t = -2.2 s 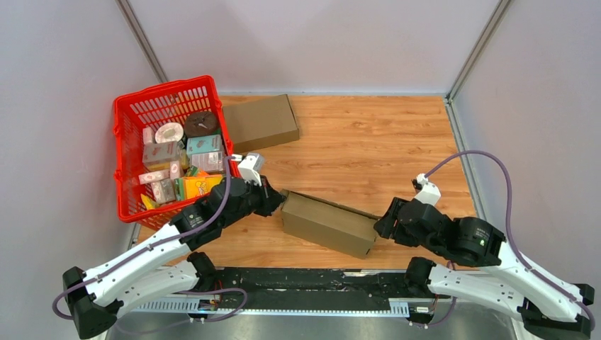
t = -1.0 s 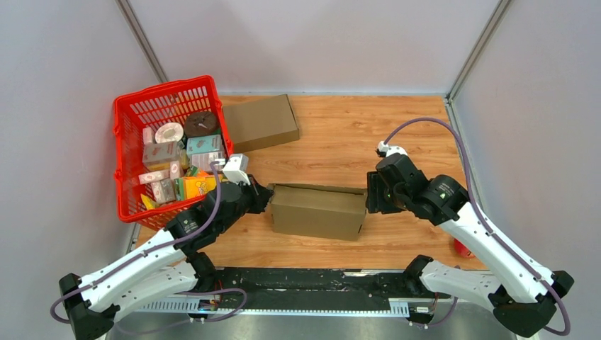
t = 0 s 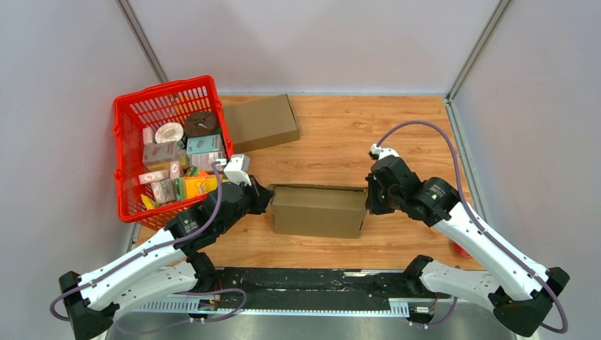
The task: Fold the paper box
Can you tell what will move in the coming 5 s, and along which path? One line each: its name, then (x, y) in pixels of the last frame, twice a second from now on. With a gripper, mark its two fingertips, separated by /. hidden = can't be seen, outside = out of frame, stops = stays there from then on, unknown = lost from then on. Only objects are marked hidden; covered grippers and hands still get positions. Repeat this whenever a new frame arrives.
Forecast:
brown cardboard box: (319, 210) (319, 211) (319, 212) (318, 212) (317, 212) (318, 213) (318, 215) (319, 220) (315, 235) stops
robot's left gripper: (273, 192)/(273, 192) (273, 193)/(273, 193) (273, 193)/(273, 193) (269, 198)/(271, 198) (263, 190)/(272, 193) (293, 187)/(297, 188) (293, 194)/(295, 195) (292, 195)/(294, 196) (291, 199)/(293, 199) (296, 196)/(298, 197) (298, 195)/(300, 196)
robot's right gripper: (368, 204)/(368, 204) (365, 198)/(373, 197) (368, 196)/(369, 196) (367, 201)/(367, 201) (366, 200)/(366, 200) (365, 202)/(366, 202) (362, 204)/(374, 204) (356, 199)/(356, 199) (357, 196)/(358, 196) (355, 226)/(375, 225) (355, 245)/(372, 246)

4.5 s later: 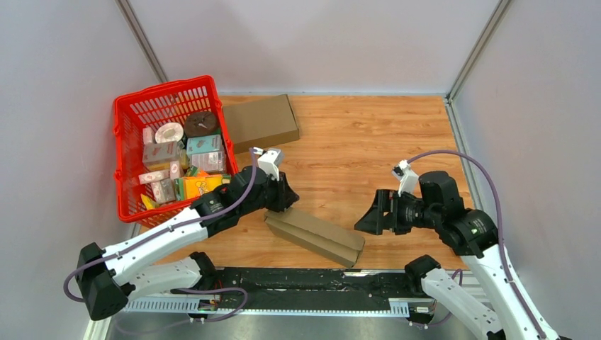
robot's left gripper: (296, 196)/(298, 197) (298, 195)/(300, 196) (298, 196)/(300, 196) (299, 199)/(302, 200) (300, 168)/(304, 169) (263, 207)/(271, 211) (241, 212)/(259, 208) (265, 235)/(276, 221) (253, 233)/(266, 223) (264, 241)/(275, 224) (270, 242)/(279, 228)
robot's right gripper: (355, 227)/(375, 225) (355, 246)/(371, 247) (352, 245)/(361, 250) (350, 238)/(355, 241) (346, 213)/(349, 214) (349, 201)/(352, 201) stops

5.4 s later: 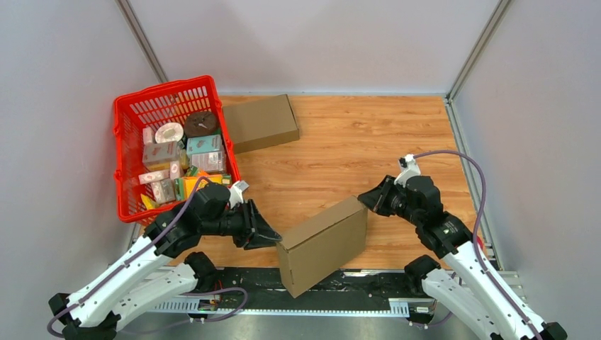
brown cardboard box: (322, 245) (325, 251) (323, 251) (323, 251) (324, 246) (326, 221) (327, 212) (325, 209) (320, 203) (321, 198) (322, 194)
robot's left gripper: (277, 239)/(281, 236) (275, 213)/(275, 213) (290, 191)/(297, 195) (304, 184)/(304, 184) (291, 208)/(291, 208) (294, 203)/(294, 203) (294, 180)/(295, 181) (310, 188)/(310, 188) (309, 169)/(310, 169) (347, 176)/(347, 176) (348, 180)/(350, 180)
robot's right gripper: (358, 198)/(359, 198) (358, 200)/(359, 201) (357, 205)/(363, 207) (330, 239)/(334, 237) (319, 285)/(319, 285) (333, 252)/(333, 252) (347, 224)/(364, 224) (345, 225)/(353, 229) (329, 217)/(334, 222) (339, 184)/(352, 195) (364, 188)/(385, 198)

